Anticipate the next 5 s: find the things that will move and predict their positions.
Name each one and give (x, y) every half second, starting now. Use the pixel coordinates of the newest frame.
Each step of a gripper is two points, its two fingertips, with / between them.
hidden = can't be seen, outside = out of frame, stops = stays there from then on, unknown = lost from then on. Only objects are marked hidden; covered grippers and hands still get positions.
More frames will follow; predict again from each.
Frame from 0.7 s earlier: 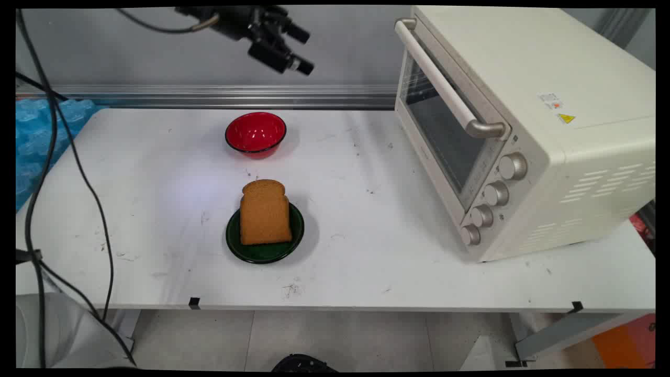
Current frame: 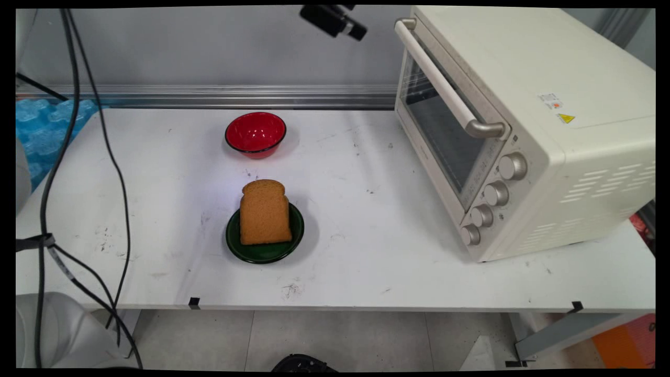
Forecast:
black robot gripper: (363, 36)/(355, 5) (395, 29)/(386, 5) (426, 23)/(418, 4) (447, 24)/(439, 10) (447, 38)/(439, 28) (450, 51)/(443, 42) (451, 60)/(443, 51) (448, 65)/(441, 57) (444, 69)/(437, 60) (434, 74)/(427, 65) (422, 79)/(417, 71)

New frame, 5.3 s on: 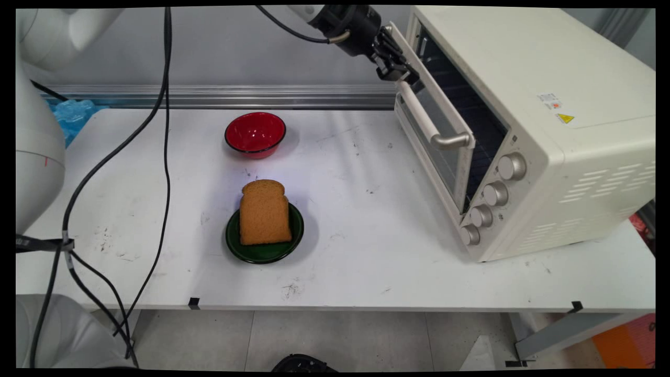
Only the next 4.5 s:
toaster oven glass door: (430, 120) (424, 124) (422, 125) (417, 127) (413, 129) (407, 132) (400, 136) (395, 140) (390, 144) (386, 148)
black robot gripper: (417, 82)/(411, 73) (410, 96)/(405, 86) (408, 98)/(403, 89) (404, 104)/(399, 94) (398, 109)/(394, 99) (389, 114)/(385, 104) (379, 120)/(376, 110) (375, 125)/(371, 116) (370, 132)/(366, 124) (364, 139)/(360, 131)

